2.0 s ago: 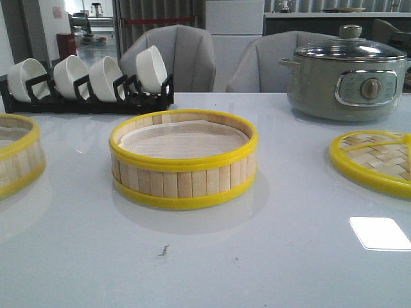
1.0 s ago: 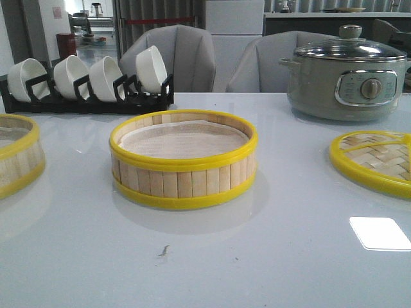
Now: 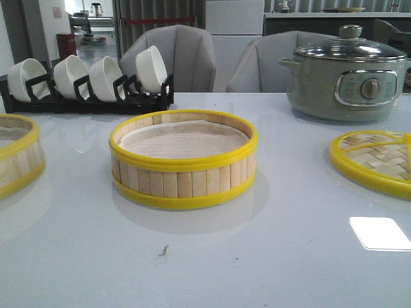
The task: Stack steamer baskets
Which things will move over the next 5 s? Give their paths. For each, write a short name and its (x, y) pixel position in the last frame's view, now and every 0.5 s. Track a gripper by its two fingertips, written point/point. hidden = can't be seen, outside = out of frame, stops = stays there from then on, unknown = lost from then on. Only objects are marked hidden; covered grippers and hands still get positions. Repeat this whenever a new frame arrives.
robot's left gripper: outside outside outside outside outside outside outside outside outside outside (21, 135)/(48, 137)

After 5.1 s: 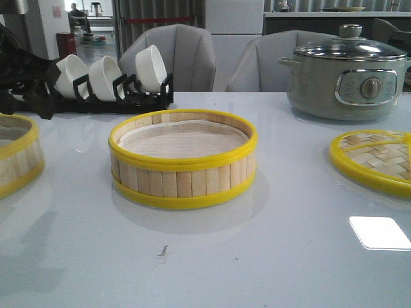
yellow-rimmed bamboo steamer basket: (6, 155) (6, 155) (6, 155) (6, 155) (6, 155) (6, 155) (6, 155) (6, 155) (6, 155) (6, 139) (35, 96)
robot's left gripper: (32, 135)/(59, 137) (41, 159)/(66, 162) (49, 156)/(74, 159) (45, 154)/(70, 157) (43, 157)/(68, 160) (21, 159)/(48, 161) (23, 158)/(49, 160) (27, 169)/(53, 171) (28, 179)/(54, 181) (35, 180)/(45, 181) (86, 100)/(95, 101)

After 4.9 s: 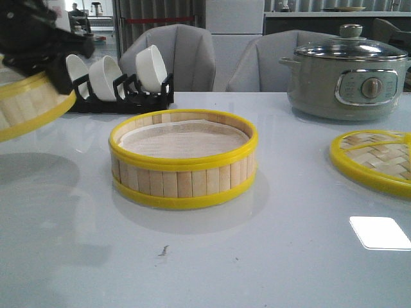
yellow-rimmed bamboo steamer basket: (13, 100) (106, 82) (147, 97) (178, 117) (177, 116) (179, 118) stops
robot's left gripper: (65, 119)/(74, 120) (175, 87)/(184, 89) (249, 120)/(259, 123) (251, 140)/(260, 144) (251, 141)/(260, 145) (252, 143)/(261, 147) (250, 137)/(268, 144) (243, 109)/(263, 118) outside outside outside

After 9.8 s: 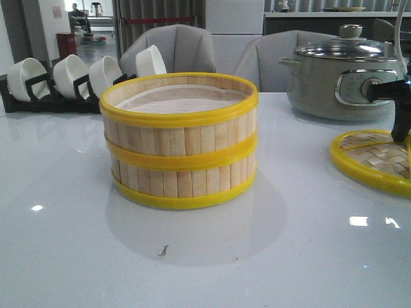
yellow-rimmed woven steamer lid: (404, 162) (375, 90) (256, 27) (193, 82) (185, 80) (178, 81) (177, 88) (178, 92) stops
robot's right gripper: outside (386, 47)/(404, 47) outside (200, 35)/(216, 36) (193, 35)/(209, 35) (187, 34)/(203, 35) (182, 37)/(198, 38) (181, 47)/(197, 47) (182, 22)/(211, 23) outside outside

